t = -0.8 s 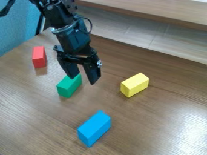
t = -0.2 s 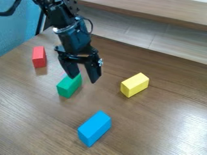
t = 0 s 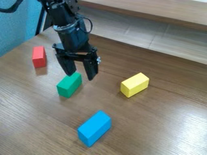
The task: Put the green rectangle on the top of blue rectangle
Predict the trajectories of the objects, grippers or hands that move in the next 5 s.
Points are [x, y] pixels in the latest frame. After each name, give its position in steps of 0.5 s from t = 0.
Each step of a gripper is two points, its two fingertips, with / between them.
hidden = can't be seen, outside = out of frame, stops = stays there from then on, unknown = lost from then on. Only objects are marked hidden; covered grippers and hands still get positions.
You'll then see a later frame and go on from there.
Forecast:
green rectangular block: [69, 84] [69, 84] [69, 84] [69, 84] [69, 85] [68, 85] [74, 93] [84, 105] [92, 114] [93, 116] [93, 119]
black robot gripper: [71, 75]/[91, 80] [59, 75]/[79, 80] [57, 80]/[77, 84] [55, 84]/[75, 89] [59, 88]/[75, 93] [60, 89]/[75, 94] [65, 97]/[81, 103] [73, 107]/[89, 117] [79, 115]/[95, 127] [79, 118]/[95, 131] [79, 121]/[97, 134]

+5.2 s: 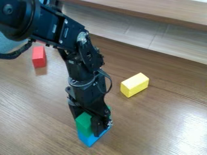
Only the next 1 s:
black robot gripper: [79, 122]/[97, 136] [83, 114]/[103, 130] [81, 88]/[102, 99]

